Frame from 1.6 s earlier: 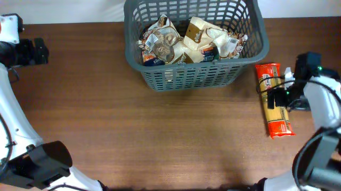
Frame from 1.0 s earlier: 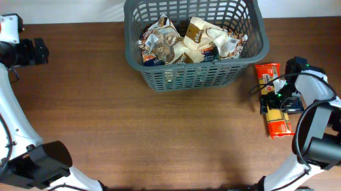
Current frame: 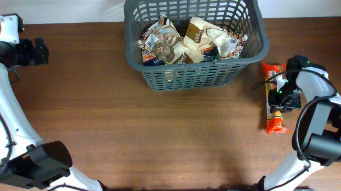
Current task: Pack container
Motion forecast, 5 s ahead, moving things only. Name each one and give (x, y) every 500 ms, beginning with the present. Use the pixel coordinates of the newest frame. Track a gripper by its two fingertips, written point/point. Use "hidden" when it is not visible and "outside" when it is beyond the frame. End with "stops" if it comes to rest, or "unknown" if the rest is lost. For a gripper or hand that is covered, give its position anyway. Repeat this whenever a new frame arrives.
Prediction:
orange spaghetti packet: (275, 98) (253, 67) (231, 37) (208, 22) (189, 37) (189, 70) (189, 75) stops
robot's right gripper: (273, 111)/(276, 112) (301, 56)/(303, 57) (260, 4)/(262, 3) (212, 24)/(213, 22) (203, 41)/(205, 37) (200, 30)/(214, 15) outside (292, 1)/outside (290, 10)/(333, 4) (277, 61)/(318, 54) (247, 128)/(277, 124)

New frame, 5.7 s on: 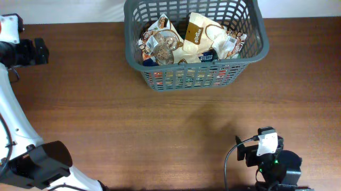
robot's left gripper: (16, 58)/(48, 53) (16, 58)/(48, 53) (16, 59)/(49, 54) (79, 103)/(111, 111) (87, 109)/(120, 117) (98, 117)/(127, 125) (101, 118)/(129, 126) stops

